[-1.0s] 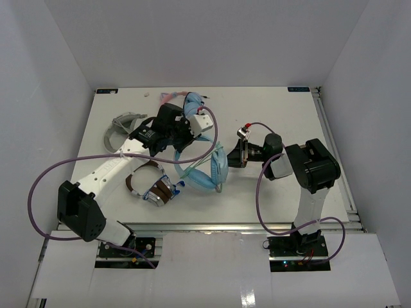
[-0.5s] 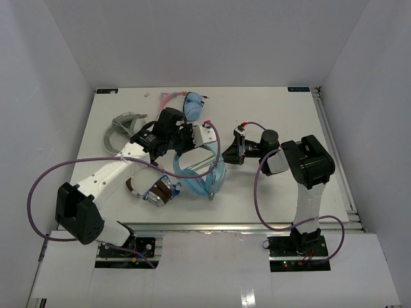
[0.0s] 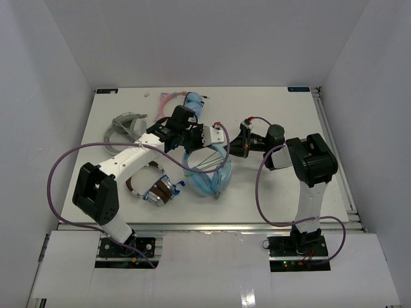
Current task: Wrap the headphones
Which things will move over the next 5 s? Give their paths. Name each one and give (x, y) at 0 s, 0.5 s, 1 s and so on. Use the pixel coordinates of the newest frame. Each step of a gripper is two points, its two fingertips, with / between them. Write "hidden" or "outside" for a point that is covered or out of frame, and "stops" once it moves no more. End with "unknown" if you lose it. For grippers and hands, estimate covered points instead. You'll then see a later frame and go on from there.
light blue headphones with green cable: (208, 171) (212, 171) (216, 168) (213, 167) (212, 167) (211, 167) (211, 166) (211, 166) (211, 164) (210, 160) (210, 159)
robot's left gripper: (203, 142)/(203, 148) (206, 143)/(207, 147) (209, 144)/(209, 148) (207, 143)/(208, 147) (205, 145)/(206, 148) (203, 143)/(205, 149) (203, 140)/(206, 149) (202, 136)/(207, 148) (199, 127)/(207, 144) (198, 122)/(207, 140) (196, 125)/(206, 142)
robot's right gripper: (222, 149)/(222, 149) (224, 148)/(224, 148) (226, 147)/(226, 147) (230, 138)/(230, 139) (232, 138)/(232, 139) (237, 141)/(237, 142) (237, 141)/(237, 142) (238, 140)/(237, 141) (238, 140)/(238, 141) (239, 140)/(239, 142) (241, 137)/(241, 137)

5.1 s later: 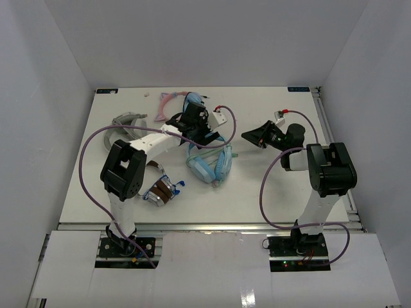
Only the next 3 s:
robot's left gripper: (196, 124)/(205, 141) (194, 125)/(204, 141) (197, 122)/(208, 138) (189, 105)/(209, 114) (182, 156)/(202, 162) (176, 163)/(195, 168) (171, 160)/(191, 164)
robot's right gripper: (242, 134)/(242, 135) (244, 137)/(244, 137) (244, 138)/(245, 138) (245, 130)/(246, 131) (237, 147)/(252, 148) (239, 156)/(257, 156) (239, 154)/(257, 154)

